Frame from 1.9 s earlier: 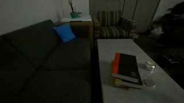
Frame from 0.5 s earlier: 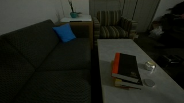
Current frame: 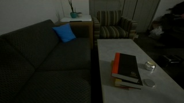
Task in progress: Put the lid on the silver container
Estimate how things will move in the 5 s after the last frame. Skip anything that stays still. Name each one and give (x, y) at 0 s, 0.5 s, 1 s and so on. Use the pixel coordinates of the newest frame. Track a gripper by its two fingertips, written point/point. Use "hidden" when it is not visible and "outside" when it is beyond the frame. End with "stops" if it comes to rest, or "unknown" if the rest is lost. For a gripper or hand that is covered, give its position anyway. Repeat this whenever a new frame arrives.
gripper: outside outside outside outside outside outside outside outside outside outside (176, 59)/(177, 67)

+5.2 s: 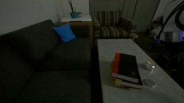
round silver lid: (149, 83) (149, 83) (149, 83) (149, 83) (149, 83) (149, 83) (149, 83) (149, 83) (150, 83) (150, 82) (154, 79)
gripper: (172, 66)/(173, 74) (167, 68)/(168, 75) (159, 72)/(158, 78) (158, 85)/(154, 90) (157, 87)/(149, 90) (160, 88)/(151, 90) (154, 85)/(144, 85) (154, 84)/(143, 84) (154, 84)/(146, 83) (153, 83)/(145, 82) (157, 80)/(148, 80)

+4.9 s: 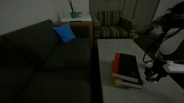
round silver lid: (153, 80) (162, 71) (165, 68) (168, 66) (167, 60) (157, 57) (154, 62) (154, 63) (154, 62) (154, 61) (154, 60)
gripper: (156, 80)/(147, 80) (166, 71)/(157, 71) (169, 69)/(159, 68) (172, 66)/(163, 67) (174, 57)/(167, 60) (158, 56)/(153, 59) (156, 62)/(152, 64) (158, 62)/(153, 64) (159, 62)/(153, 64) (159, 61)/(153, 62) (158, 60)/(151, 61)

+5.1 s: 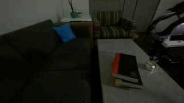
round silver lid: (154, 60) (154, 60) (154, 62) (155, 63) (156, 63) (156, 58) (155, 53) (155, 55) (155, 57) (154, 62) (153, 63)
gripper: (158, 60)/(151, 60) (159, 60)/(152, 61) (158, 61)/(152, 62) (160, 63)/(154, 64) (160, 63)/(154, 64) (159, 57)/(154, 59) (158, 51)/(152, 54) (162, 53)/(154, 55) (159, 56)/(152, 57) (159, 62)/(152, 62) (158, 63)/(151, 64)

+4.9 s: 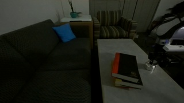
round silver lid: (153, 64) (154, 61) (153, 61) (154, 61) (155, 61) (154, 57) (160, 58) (165, 60) (160, 62) (160, 66) (158, 65)
gripper: (158, 64)/(151, 64) (159, 61)/(152, 62) (158, 61)/(151, 61) (158, 61)/(152, 61) (160, 63)/(154, 64) (157, 56)/(150, 57) (163, 56)/(155, 57) (172, 58)/(163, 59) (164, 60)/(156, 62) (165, 66)/(157, 67) (161, 66)/(154, 66)

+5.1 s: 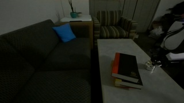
round silver lid: (157, 64) (154, 62) (152, 62) (152, 63) (153, 64) (154, 65) (154, 66) (155, 67) (156, 67) (156, 68) (155, 69)
silver container: (150, 66) (150, 66) (150, 66) (151, 67) (152, 67) (152, 68) (153, 69) (154, 70) stops
gripper: (161, 64)/(153, 65) (158, 61)/(151, 61) (156, 62)/(149, 63) (156, 63)/(149, 63) (158, 64)/(151, 64) (159, 65)/(152, 65) (160, 66)/(153, 66) (161, 67)/(154, 67) (162, 68)/(155, 68) (163, 68)/(154, 69) (164, 69)/(154, 69)

